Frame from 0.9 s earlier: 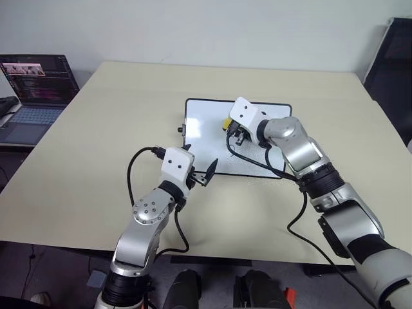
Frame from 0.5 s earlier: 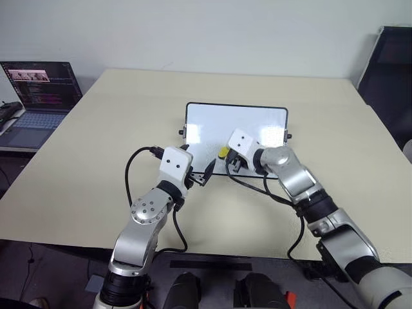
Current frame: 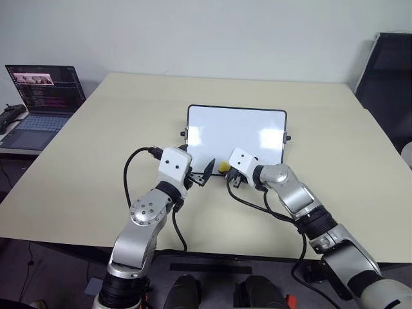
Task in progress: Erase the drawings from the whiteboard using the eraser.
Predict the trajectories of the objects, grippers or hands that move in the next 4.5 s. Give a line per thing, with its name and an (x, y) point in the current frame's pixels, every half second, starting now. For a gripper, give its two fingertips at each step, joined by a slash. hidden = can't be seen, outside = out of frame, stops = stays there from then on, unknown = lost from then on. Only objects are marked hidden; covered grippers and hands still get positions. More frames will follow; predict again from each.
yellow and black eraser: (229, 171) (245, 160) (276, 161) (279, 162) (300, 163) (320, 187) (315, 190) (310, 191) (303, 190) (303, 190)
left gripper: (188, 144)/(215, 158) (191, 144)/(218, 158) (196, 144)/(221, 159) (197, 143)/(223, 159) (212, 142)/(234, 163) (225, 158)/(236, 188) (226, 167)/(234, 198) (227, 174)/(233, 205) (229, 173)/(234, 205) (229, 169)/(237, 201)
right gripper: (221, 173)/(233, 165) (234, 159)/(248, 153) (265, 154)/(281, 151) (269, 153)/(285, 151) (291, 154)/(306, 154) (312, 177)/(327, 178) (305, 181)/(321, 182) (301, 182)/(317, 182) (293, 182)/(318, 181) (291, 163)/(320, 162)

